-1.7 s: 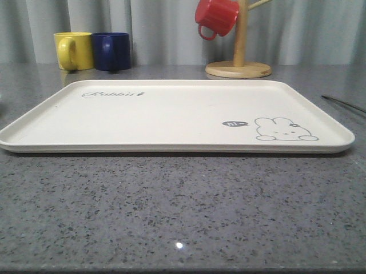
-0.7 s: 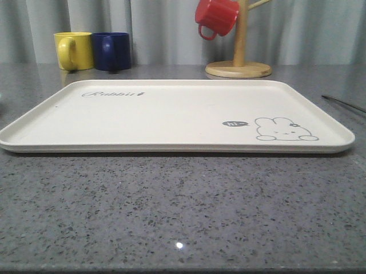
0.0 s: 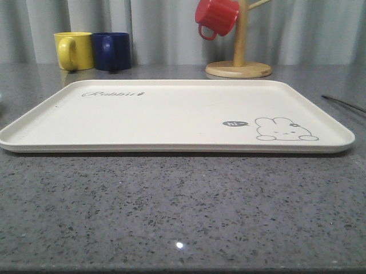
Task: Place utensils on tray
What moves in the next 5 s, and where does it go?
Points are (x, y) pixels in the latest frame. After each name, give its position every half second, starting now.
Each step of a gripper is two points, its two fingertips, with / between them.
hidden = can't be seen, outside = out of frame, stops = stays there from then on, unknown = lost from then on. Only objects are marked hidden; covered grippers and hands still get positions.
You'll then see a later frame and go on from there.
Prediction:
white plate: hidden hidden hidden hidden hidden hidden hidden (83, 63) (104, 108) stops
left gripper: outside outside outside outside outside outside outside (28, 55)/(17, 62) (55, 83)/(29, 93) outside outside

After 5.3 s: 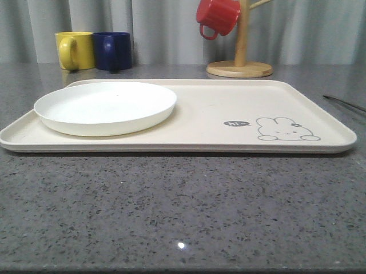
metal fork: (362, 110) (362, 110) (362, 110) (361, 110) (360, 110) (346, 90) (283, 61) (227, 92) (208, 104) (204, 110) (203, 111)
right gripper: outside outside outside outside outside (344, 96)/(351, 99) (275, 64)/(284, 65) (221, 92)/(228, 93) (202, 103)/(213, 104) (197, 106)/(219, 109) (241, 66)/(266, 65)

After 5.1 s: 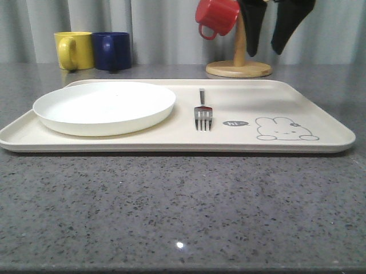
pair of metal chopsticks: hidden hidden hidden hidden hidden (311, 58) (278, 83) (246, 109) stops
right gripper: (252, 55)/(278, 54) (319, 37)/(344, 37) outside outside outside (315, 66)/(326, 68) (279, 92)/(290, 94) (243, 112)/(259, 114) (270, 79)/(294, 82) (364, 41)/(365, 42) outside

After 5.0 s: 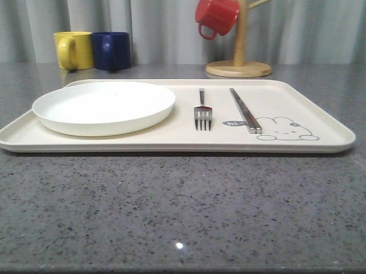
metal spoon: hidden hidden hidden hidden hidden (305, 88) (297, 96) (289, 105) (283, 112) stops
right gripper: outside outside outside outside outside (293, 83)/(303, 84) (303, 67)/(311, 68) (313, 51)/(320, 52) (320, 38)/(327, 39) outside outside

